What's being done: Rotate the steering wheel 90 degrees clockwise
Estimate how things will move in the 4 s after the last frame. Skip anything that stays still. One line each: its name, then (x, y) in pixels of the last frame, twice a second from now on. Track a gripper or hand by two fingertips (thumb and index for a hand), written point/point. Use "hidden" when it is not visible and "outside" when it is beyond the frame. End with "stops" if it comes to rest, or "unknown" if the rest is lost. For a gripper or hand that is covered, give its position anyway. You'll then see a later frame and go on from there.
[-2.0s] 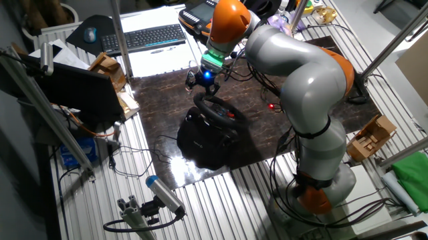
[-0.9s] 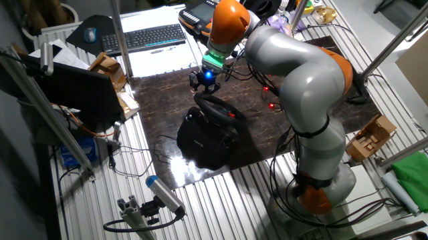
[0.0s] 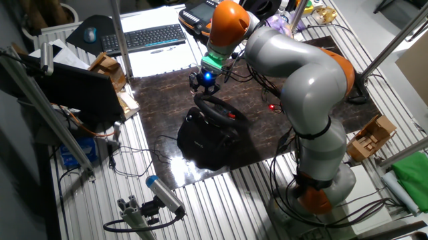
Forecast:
human hand: outside outside outside outside outside (156, 5)/(151, 10) (154, 10)/(152, 17) (161, 16)/(162, 23) (169, 21)/(171, 29)
gripper: (195, 96)/(200, 98) (192, 94)/(202, 99) (192, 90)/(207, 97) (202, 90)/(213, 94) (213, 91)/(217, 92) (217, 92)/(217, 92) stops

